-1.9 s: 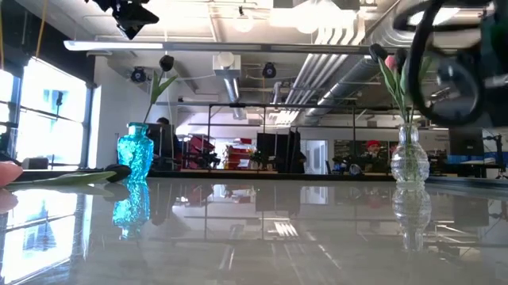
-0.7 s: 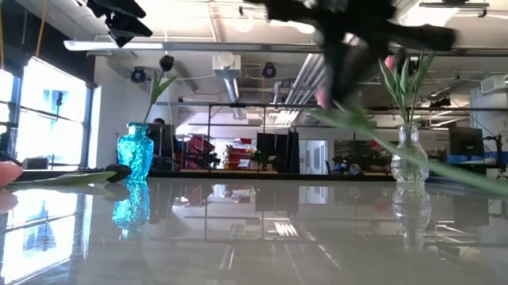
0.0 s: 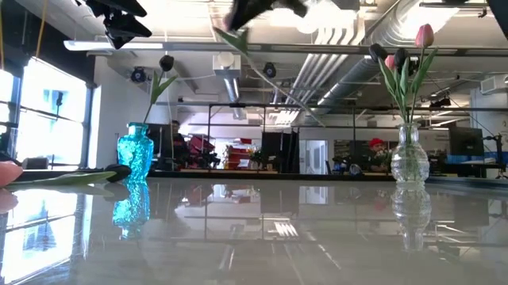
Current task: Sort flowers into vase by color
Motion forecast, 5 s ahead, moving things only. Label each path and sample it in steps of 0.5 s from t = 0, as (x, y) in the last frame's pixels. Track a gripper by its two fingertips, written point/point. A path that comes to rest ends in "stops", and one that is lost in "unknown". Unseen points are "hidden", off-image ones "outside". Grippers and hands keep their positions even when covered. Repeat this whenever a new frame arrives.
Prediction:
pink tulip: (257, 67) (231, 64) (211, 51) (190, 39) (186, 36) (175, 37) (148, 45) (139, 64) (142, 92) (152, 108) (155, 107)
robot's left gripper: (151, 36)/(146, 18) (157, 30)/(154, 12) (176, 22)/(174, 4) (187, 33)/(184, 16) (193, 16)/(192, 5) (184, 17)/(184, 17) (152, 37)/(152, 37) (143, 66)/(143, 66) (136, 88)/(140, 87) (128, 84)/(138, 81) (115, 62)/(125, 57)
robot's right gripper: (235, 34)/(235, 34) (202, 27)/(202, 27) (178, 0)/(178, 0) outside outside outside outside outside (176, 2)/(183, 17) (171, 7)/(179, 22) (170, 4)/(178, 19)

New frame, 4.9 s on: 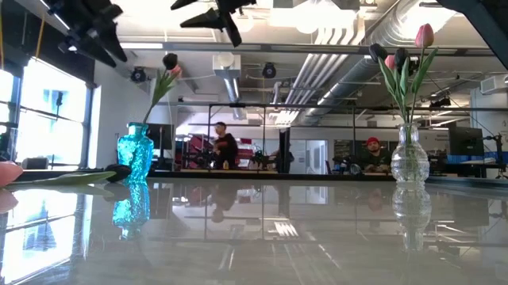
black tulip: (71, 177) (71, 177) (71, 177) (71, 177) (71, 177) (71, 177) (71, 177) (72, 177) (80, 177) (99, 177) (100, 178)
pink tulip: (6, 173) (6, 173) (6, 173) (6, 173) (6, 173) (6, 173) (6, 173) (6, 173) (10, 174) (17, 175) (11, 175)
robot's left gripper: (118, 66)/(127, 62) (107, 59)/(115, 51) (74, 76)/(83, 66) (84, 109)/(94, 99) (99, 117)/(108, 107) (99, 113)/(105, 102) (101, 153)/(110, 148) (102, 174)/(107, 174) (105, 179)/(107, 179) (135, 171)/(135, 170) (151, 149)/(151, 149)
robot's right gripper: (172, 9)/(180, 24) outside outside outside/(174, 7) (175, 58)/(186, 71) (139, 90)/(155, 106) (123, 82)/(142, 99) (118, 75)/(138, 93) (119, 75)/(138, 93) (133, 88)/(152, 104) (145, 99)/(164, 113)

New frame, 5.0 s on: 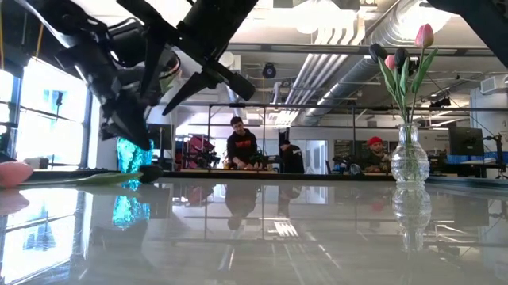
black tulip: (100, 178) (100, 178) (102, 178) (103, 178) (132, 123) (150, 70) (158, 44) (158, 65) (154, 78) (147, 82) (138, 81)
pink tulip: (11, 175) (11, 175) (11, 175) (11, 175) (41, 181) (48, 183) stops
robot's left gripper: (151, 149)/(151, 149) (106, 168)/(108, 165) (76, 188)/(81, 188) (89, 185)/(89, 185) (142, 121)/(142, 121) (179, 31)/(179, 31) (162, 26)/(162, 26) (169, 47)/(169, 47) (166, 69)/(166, 69) (149, 68)/(153, 65) (144, 76)/(152, 67)

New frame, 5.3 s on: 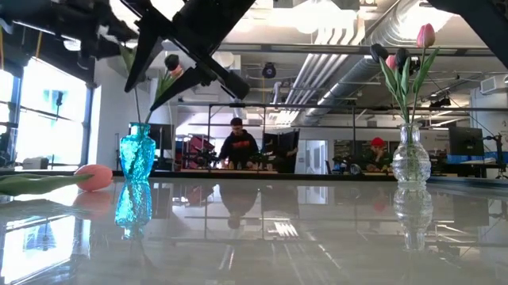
black tulip: (133, 78) (120, 75) stops
pink tulip: (46, 183) (46, 183) (46, 183) (46, 183) (46, 183) (46, 183) (46, 183) (46, 183) (45, 182) (43, 181) (48, 171)
robot's left gripper: (138, 53)/(144, 41) outside outside outside outside outside outside (102, 45)/(98, 34) (78, 121)/(79, 110) (81, 165)/(84, 157) (53, 198)/(55, 191)
robot's right gripper: (132, 93)/(152, 109) (130, 91)/(151, 107) (129, 89)/(149, 106) (138, 95)/(157, 110) (141, 97)/(158, 111) (133, 87)/(147, 102) (142, 98)/(158, 111) (179, 128)/(198, 138) (196, 136)/(217, 144) (213, 140)/(236, 146) (237, 146)/(262, 149)

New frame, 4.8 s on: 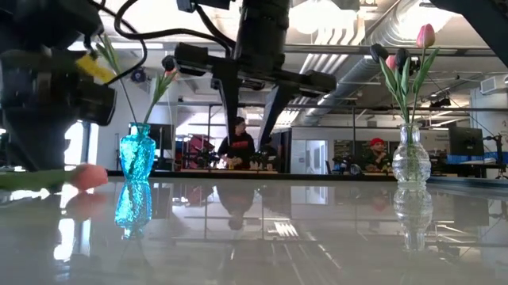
pink tulip: (41, 180) (58, 157) (75, 134) (135, 85) (182, 43) (177, 35) (161, 48) (161, 69) (156, 76) (150, 89) (147, 98)
robot's left gripper: (56, 193)/(57, 186) (57, 197)/(57, 195) (114, 130)/(114, 130) (176, 75)/(176, 75) (206, 16)/(206, 16) (194, 2)/(194, 2) (178, 12)/(178, 12) (178, 34)/(178, 34) (169, 49)/(173, 49) (152, 49)/(162, 47) (140, 44)/(148, 37)
robot's right gripper: (234, 145)/(259, 149) (239, 146)/(263, 149) (247, 148)/(270, 150) (266, 149)/(289, 148) (263, 148)/(286, 148) (264, 146)/(288, 146) (267, 145)/(290, 145) (268, 146)/(291, 146) (283, 147)/(305, 145) (212, 114)/(233, 121) (199, 109)/(221, 118)

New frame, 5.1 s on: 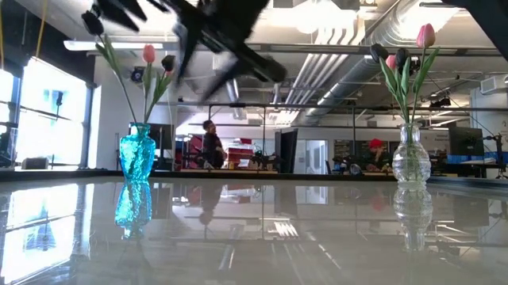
robot's left gripper: (140, 34)/(147, 25) outside outside outside outside outside outside outside outside outside outside
robot's right gripper: (183, 98)/(205, 110) outside outside outside outside outside outside outside outside outside outside

